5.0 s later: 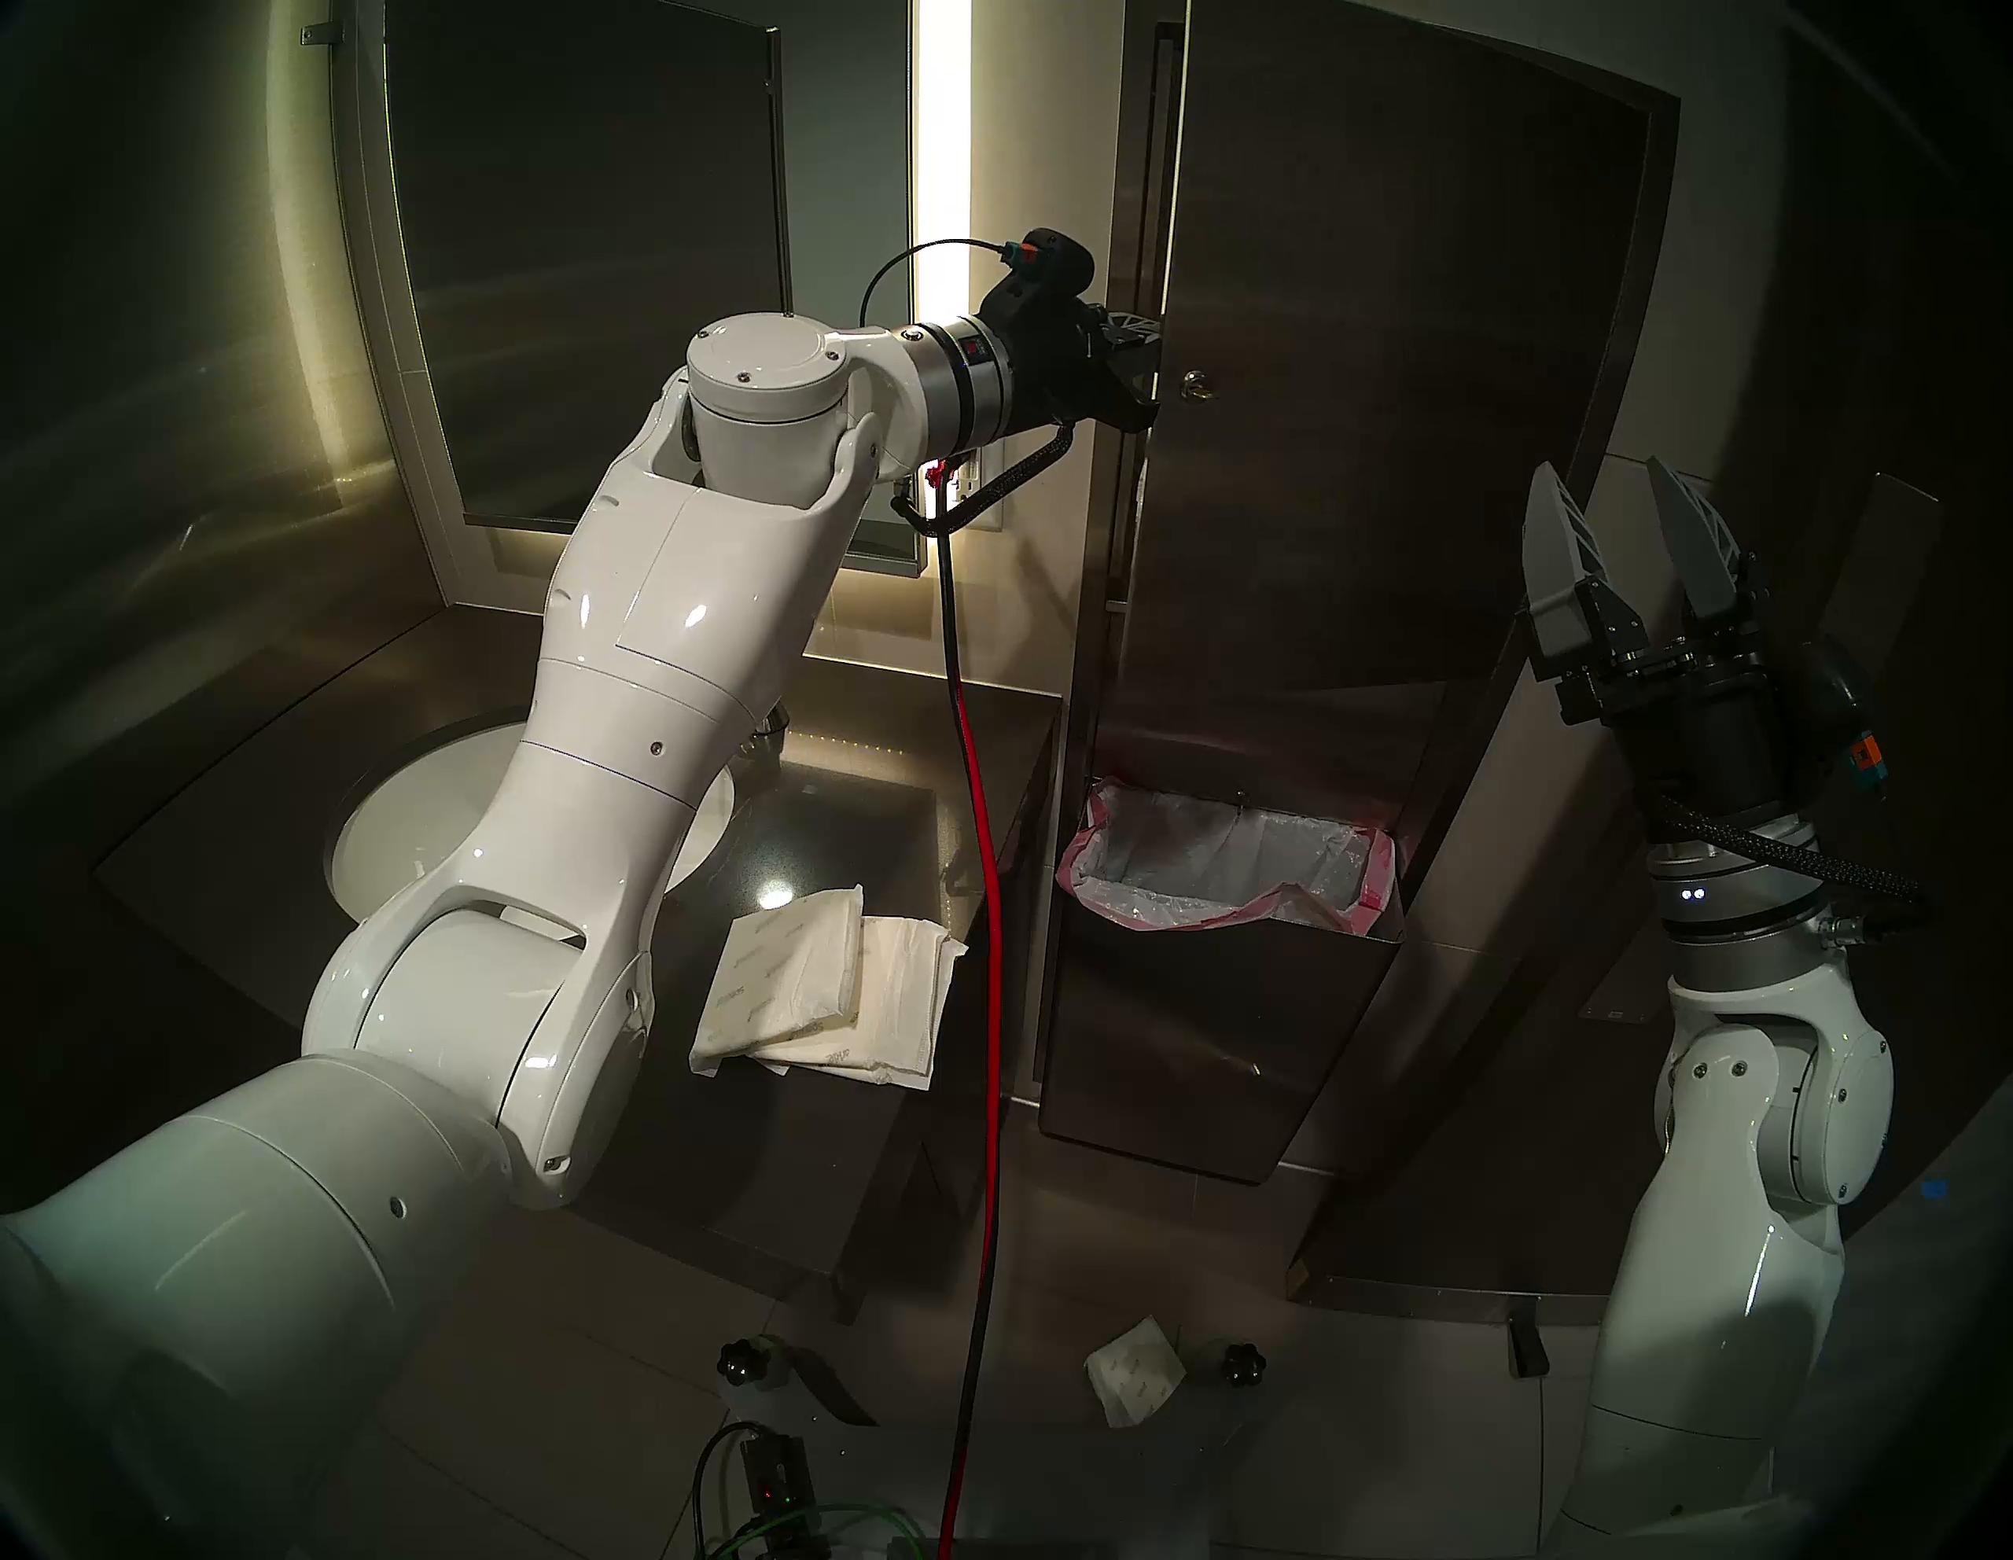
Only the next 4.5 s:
small metal key: (1195, 384) (1297, 421) (1409, 459) (1430, 465) (1408, 459) stops
steel towel dispenser door: (1368, 431) (1415, 434) (1466, 434) (1478, 435) (1464, 434) stops
robot's left gripper: (1140, 331)/(1143, 333) (1219, 277)/(1222, 278) (1267, 287)/(1269, 289) (1238, 294)/(1241, 296) (1122, 359)/(1125, 361) (1009, 390)/(1013, 392) (980, 400)/(984, 402) (870, 488)/(874, 488) (891, 560)/(896, 560) (875, 607)/(880, 607)

